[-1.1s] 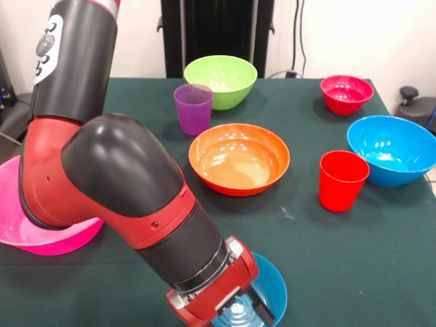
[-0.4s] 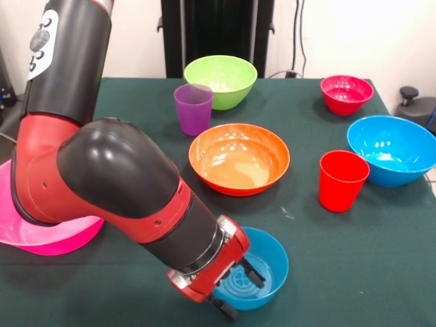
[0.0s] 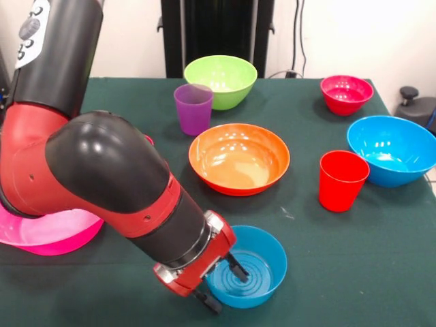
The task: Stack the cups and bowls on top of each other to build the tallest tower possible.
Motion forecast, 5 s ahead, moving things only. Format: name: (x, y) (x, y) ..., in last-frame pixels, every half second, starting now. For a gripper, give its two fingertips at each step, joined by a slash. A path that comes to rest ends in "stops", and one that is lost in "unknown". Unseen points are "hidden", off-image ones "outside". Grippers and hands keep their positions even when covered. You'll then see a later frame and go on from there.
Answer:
small blue plastic bowl: (245, 266) (243, 266) (234, 267) (225, 267) (211, 269) (217, 247) stops
gripper: (250, 279)/(231, 302) (225, 273)/(204, 295) (209, 264)/(188, 285) (200, 262)/(180, 283) (200, 251)/(181, 271) (201, 213)/(183, 234) (185, 178)/(169, 200) (183, 174)/(166, 196) (176, 158)/(159, 179) (135, 159)/(111, 178) (74, 126)/(40, 140)

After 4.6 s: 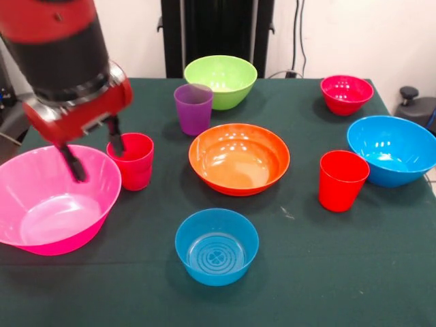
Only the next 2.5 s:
gripper: (124, 156)/(98, 175) (62, 117)/(26, 129) (32, 78)/outside (34, 46)/outside (40, 46)/outside (67, 67)/(30, 75)

